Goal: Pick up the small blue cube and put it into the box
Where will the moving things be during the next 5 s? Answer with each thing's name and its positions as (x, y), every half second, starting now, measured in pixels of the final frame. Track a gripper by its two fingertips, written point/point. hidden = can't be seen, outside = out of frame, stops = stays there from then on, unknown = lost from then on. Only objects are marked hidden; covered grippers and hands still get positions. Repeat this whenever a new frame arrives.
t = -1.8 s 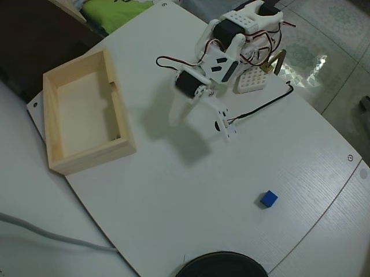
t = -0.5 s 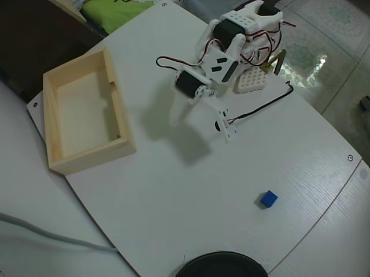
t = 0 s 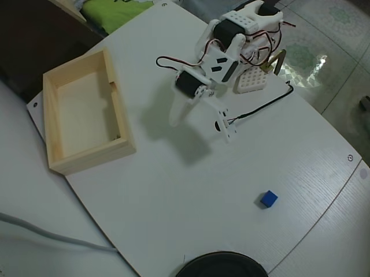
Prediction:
white robot gripper: (173, 125)/(171, 122) (171, 110)/(166, 107) (169, 95)/(161, 92) (168, 80)/(156, 76) (225, 135)/(221, 128) (258, 162)/(253, 156) (264, 176)/(254, 163) (272, 194)/(251, 172) (290, 194)/(272, 179) (283, 197)/(267, 181) (276, 199)/(261, 184)

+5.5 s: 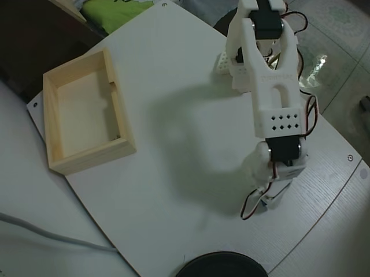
small blue cube: (269, 199) hidden hidden hidden (119, 152) (74, 113) (64, 105) (78, 109) (94, 112) (110, 116) (113, 117)
white robot gripper: (268, 202)/(255, 186) (258, 200)/(247, 185) (247, 197)/(239, 184) (237, 195)/(231, 183) (131, 169)/(137, 160) (63, 122)/(76, 113) (57, 113)/(68, 104) (68, 105)/(78, 97) (81, 95)/(89, 88) (93, 86)/(100, 79) (119, 78)/(123, 73)

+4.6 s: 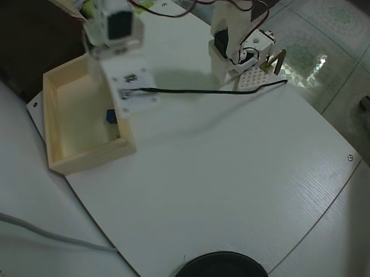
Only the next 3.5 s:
white robot gripper: (96, 84)/(102, 77) (125, 76)/(128, 72) (141, 89)/(141, 86) (147, 96)/(147, 93) (150, 102)/(149, 100) (154, 107)/(152, 104) (163, 116)/(161, 113) (169, 122)/(168, 119)

